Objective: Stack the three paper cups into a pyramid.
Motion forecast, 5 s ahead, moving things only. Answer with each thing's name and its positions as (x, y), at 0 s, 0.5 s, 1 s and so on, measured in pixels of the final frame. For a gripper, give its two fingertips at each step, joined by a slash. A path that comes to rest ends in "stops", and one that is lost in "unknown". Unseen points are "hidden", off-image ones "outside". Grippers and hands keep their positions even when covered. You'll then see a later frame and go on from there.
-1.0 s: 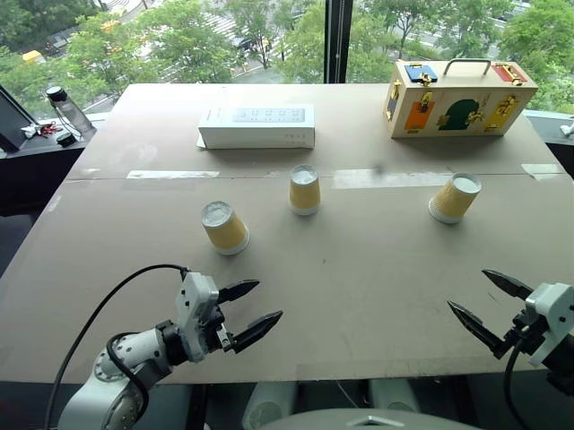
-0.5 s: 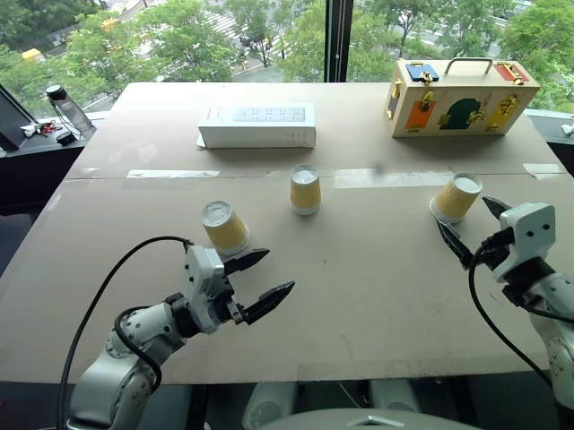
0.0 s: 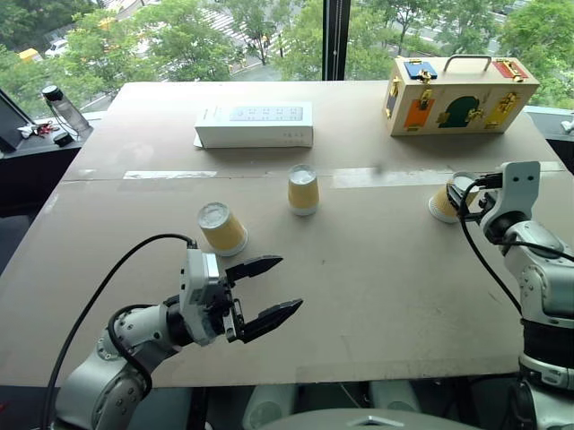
yellow paper cup: (454, 199) (447, 185) (335, 235) (311, 241) (313, 241) (339, 237) (364, 232) (364, 231) (359, 229) stops
yellow paper cup: (304, 190) (300, 190) (300, 190) (300, 190) (300, 190) (300, 190) (299, 190) (297, 190) (291, 190) (286, 190) (298, 172)
yellow paper cup: (222, 229) (220, 230) (220, 230) (220, 230) (220, 230) (220, 230) (219, 230) (216, 231) (209, 233) (204, 235) (204, 235)
left gripper: (283, 258)/(303, 300) (274, 260)/(295, 303) (243, 269)/(263, 305) (246, 268)/(267, 306) (245, 265)/(266, 303) (246, 264)/(267, 303) (240, 264)/(262, 300) (224, 258)/(250, 288) (217, 253)/(244, 279) (219, 259)/(243, 288) (217, 265)/(242, 295)
right gripper: (447, 185)/(470, 180) (439, 181)/(462, 177) (330, 241)/(349, 213) (306, 248)/(321, 219) (308, 248)/(323, 219) (333, 245)/(351, 215) (338, 231)/(358, 196) (293, 193)/(313, 159) (284, 185)/(300, 147) (269, 192)/(289, 162) (279, 173)/(294, 146)

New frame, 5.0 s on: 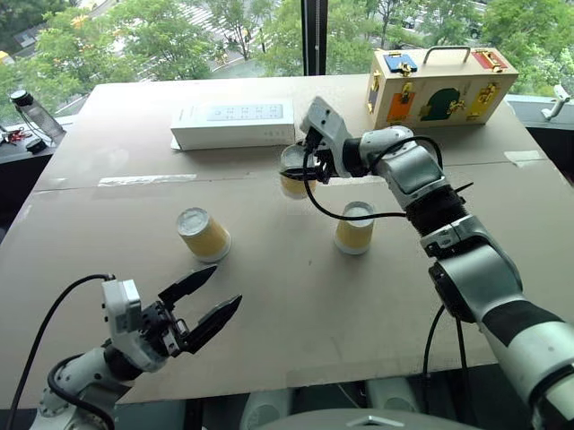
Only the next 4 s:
yellow paper cup: (298, 172) (307, 208) (313, 229) (316, 230) (320, 231) stops
yellow paper cup: (204, 235) (204, 235) (204, 234) (208, 233) (212, 231) (214, 230) (265, 208) (341, 181) (345, 196)
left gripper: (217, 265)/(242, 295) (220, 265)/(243, 294) (219, 261)/(241, 288) (200, 246)/(224, 270) (181, 232)/(207, 251) (191, 213)/(218, 229) (253, 187)/(274, 204) (337, 155)/(351, 181) (336, 172)/(352, 205)
right gripper: (279, 173)/(294, 146) (290, 214)/(300, 183) (302, 242)/(310, 205) (330, 256)/(342, 212) (358, 270)/(374, 218) (375, 273)/(397, 219) (397, 278)/(428, 231) (427, 285)/(469, 243) (430, 289)/(477, 249)

